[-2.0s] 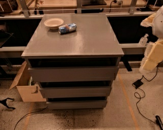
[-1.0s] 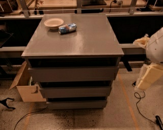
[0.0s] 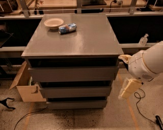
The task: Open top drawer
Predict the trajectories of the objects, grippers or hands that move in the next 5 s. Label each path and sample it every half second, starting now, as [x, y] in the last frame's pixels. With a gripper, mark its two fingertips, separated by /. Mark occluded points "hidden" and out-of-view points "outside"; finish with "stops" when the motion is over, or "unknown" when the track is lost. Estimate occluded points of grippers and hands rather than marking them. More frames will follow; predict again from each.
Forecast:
robot gripper with yellow fingers: [119, 57]/[120, 98] [110, 60]/[112, 100] [103, 63]/[106, 100] [99, 62]/[102, 97] [96, 62]/[99, 95] [94, 62]/[96, 94] [92, 61]/[94, 92] [92, 60]/[93, 89] [91, 60]/[91, 87] [90, 61]/[90, 85] [89, 65]/[89, 81]

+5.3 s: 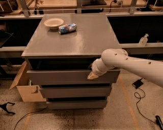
grey top drawer: [73, 72] [73, 73] [73, 75] [73, 77] [73, 78] [73, 79] [73, 80] [73, 81] [73, 83] [73, 84] [73, 85]
robot gripper with yellow fingers: [89, 67]/[88, 78] [90, 70]/[89, 80] [91, 74]/[91, 82] [92, 77]/[92, 84] [92, 80]/[92, 87] [93, 81]/[92, 89] [93, 82]/[93, 90] [94, 84]/[94, 92] [96, 87]/[95, 95] [97, 89]/[96, 97] [98, 91]/[97, 99]

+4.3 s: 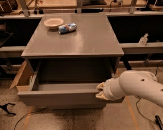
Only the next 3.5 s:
robot gripper with yellow fingers: [97, 88]/[96, 96] [97, 90]/[97, 98] [98, 92]/[97, 100] [99, 93]/[98, 102] [100, 91]/[98, 103] [104, 84]/[100, 106] [113, 73]/[109, 107] [120, 67]/[116, 104]

